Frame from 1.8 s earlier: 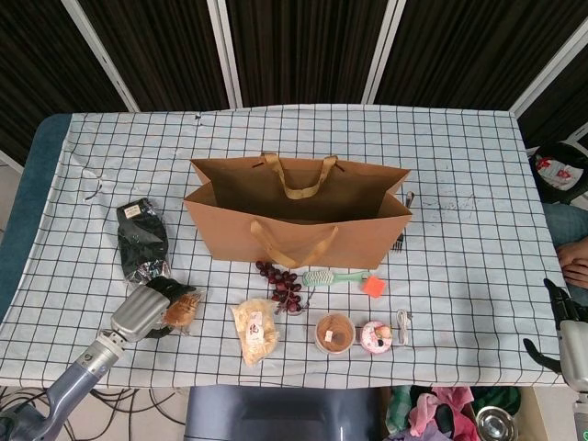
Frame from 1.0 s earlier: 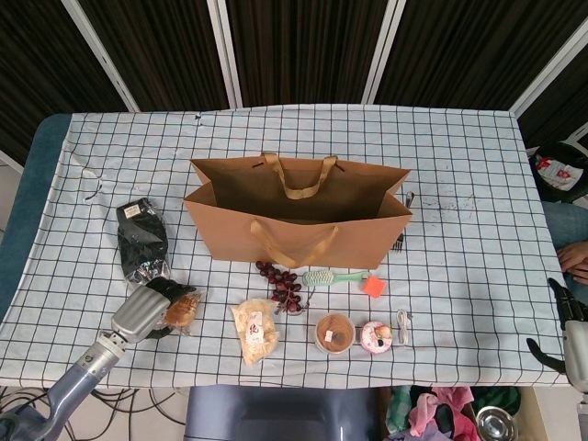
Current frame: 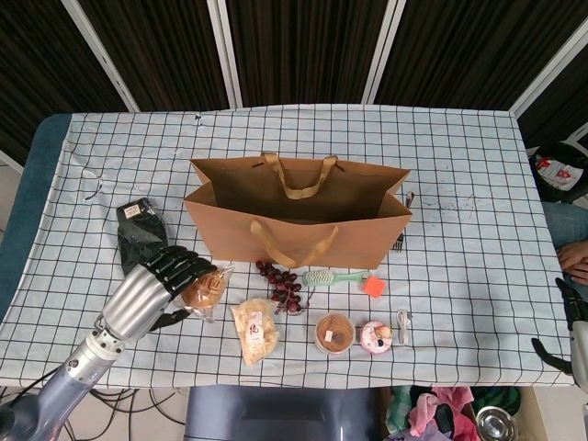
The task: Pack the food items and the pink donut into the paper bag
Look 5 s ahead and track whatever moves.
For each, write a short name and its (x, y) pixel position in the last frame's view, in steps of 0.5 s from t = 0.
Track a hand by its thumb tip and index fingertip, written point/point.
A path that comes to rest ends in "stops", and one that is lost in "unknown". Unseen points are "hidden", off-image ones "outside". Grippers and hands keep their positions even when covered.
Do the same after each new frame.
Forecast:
wrapped brown bun: (205, 289) (273, 230) (317, 185) (314, 215) (313, 220) stops
left robot hand: (190, 311)/(217, 268) (261, 252)/(292, 199) (300, 211)/(336, 156) (293, 211)/(327, 145) (222, 249)/(245, 189) (166, 330)/(199, 286) (190, 350)/(230, 315) (227, 351)/(270, 324) (242, 345)/(283, 327) (249, 343)/(282, 328) (252, 342)/(281, 327)
right robot hand: (533, 339)/(557, 278) (536, 340)/(560, 279) (544, 339)/(566, 278) (545, 337)/(567, 278) (542, 338)/(566, 277) (538, 337)/(564, 277) (540, 337)/(565, 277) (543, 337)/(566, 277) stops

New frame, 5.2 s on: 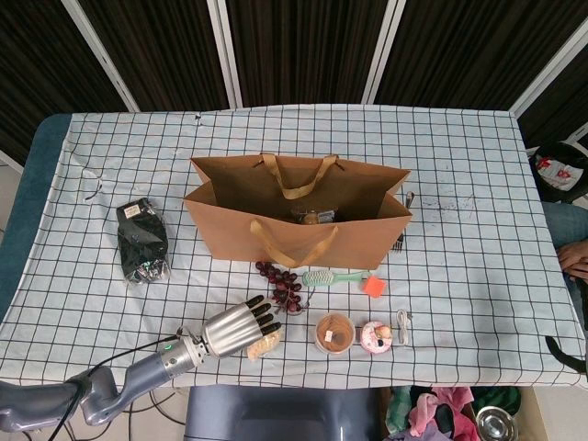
pale yellow snack packet: (259, 327) (263, 299) (266, 249) (295, 198) (288, 218) (289, 227) stops
left robot hand: (252, 340)/(281, 324) (250, 317)/(281, 295) (250, 275)/(283, 246) (277, 222)/(311, 184) (275, 211)/(311, 162) (226, 229)/(264, 175) (185, 274)/(217, 225) (201, 312)/(239, 272) (240, 315)/(273, 289) (273, 306)/(301, 289) (285, 305)/(311, 287)
right robot hand: (547, 337)/(571, 277) (544, 337)/(567, 277) (537, 338)/(563, 277) (540, 338)/(565, 277) (542, 337)/(567, 277) (536, 338)/(558, 277) (527, 338)/(546, 277) (523, 337)/(543, 277) (524, 337)/(543, 276) (525, 337)/(544, 276) (526, 337)/(548, 276)

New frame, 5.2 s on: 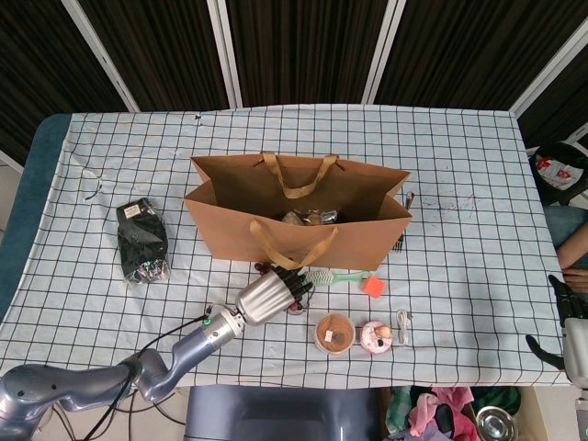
bunch of red grapes: (283, 287) (281, 287) (280, 289) (279, 288) (278, 288) (269, 285) (295, 218) (295, 191) (287, 178) (304, 216) (306, 216)
left robot hand: (288, 305)/(312, 286) (286, 304)/(308, 285) (285, 302)/(303, 286) (283, 300)/(300, 286) (281, 302)/(300, 286) (272, 301)/(294, 280) (296, 239)/(322, 213) (299, 211)/(326, 180) (296, 196)/(323, 160) (287, 202)/(321, 145) (163, 238)/(180, 173)

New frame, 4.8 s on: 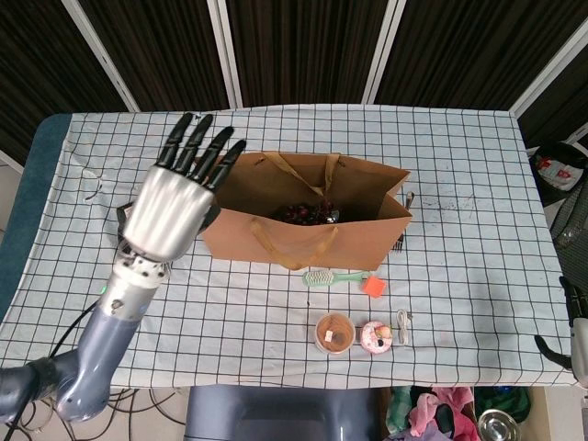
round clear tub of brown snacks: (334, 333) (334, 333) (334, 333) (334, 333) (334, 333) (334, 333) (333, 333) (342, 322) (370, 294) (396, 241) (370, 189)
left robot hand: (219, 208)/(245, 141) (79, 284)/(82, 220) (49, 301)/(44, 238) (53, 306)/(49, 240) (48, 303)/(41, 238) (46, 301)/(37, 236) (44, 300)/(34, 234) (45, 300)/(36, 235) stops
right robot hand: (536, 336)/(560, 277) (518, 333)/(537, 271) (435, 345)/(424, 281) (380, 353)/(354, 296) (350, 361)/(318, 308) (342, 358)/(309, 306) (336, 356)/(309, 311) (343, 345)/(323, 304) (370, 319)/(355, 272) (394, 270)/(385, 215) (368, 221)/(357, 160)

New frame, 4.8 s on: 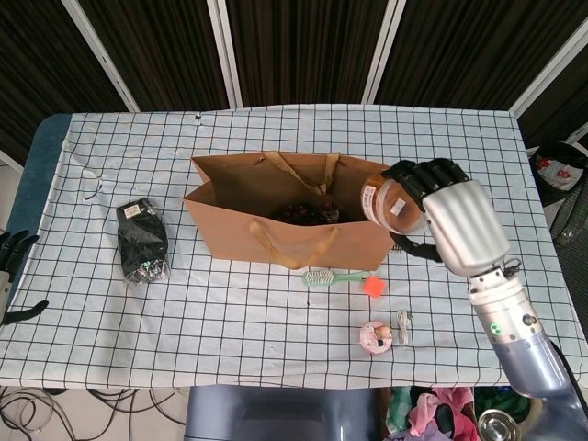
round clear tub of brown snacks: (392, 202) (336, 170) (324, 187) hidden hidden hidden hidden hidden hidden hidden hidden
left robot hand: (48, 302)/(39, 237) (48, 302)/(38, 237) (41, 300)/(29, 234) (42, 300)/(29, 234) (41, 299)/(27, 233) (37, 296)/(20, 229) stops
right robot hand: (390, 233)/(381, 174) (334, 203)/(321, 141) (326, 213)/(304, 141) (427, 232)/(425, 154) (495, 267)/(503, 188) (435, 350)/(419, 286) (392, 360)/(371, 304) (377, 359)/(357, 307) (373, 357)/(355, 310) (371, 355)/(355, 315) (370, 346)/(357, 311)

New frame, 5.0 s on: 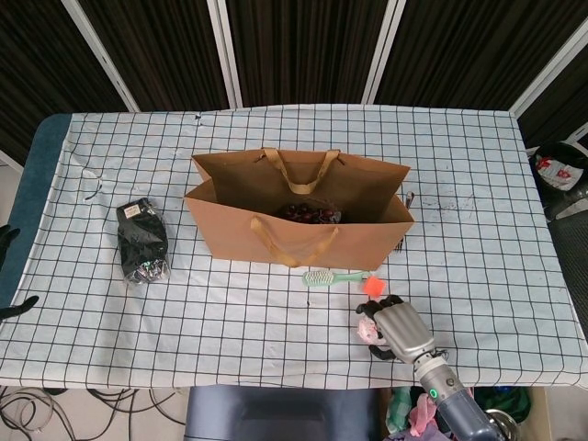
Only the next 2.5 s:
pink donut: (374, 330) (451, 271) (438, 209) (372, 189) (344, 205) (340, 217)
right robot hand: (370, 346)/(357, 311) (439, 291)/(438, 250) (427, 231)/(425, 186) (364, 212)/(358, 165) (367, 212)/(361, 149) (394, 208)/(388, 129)

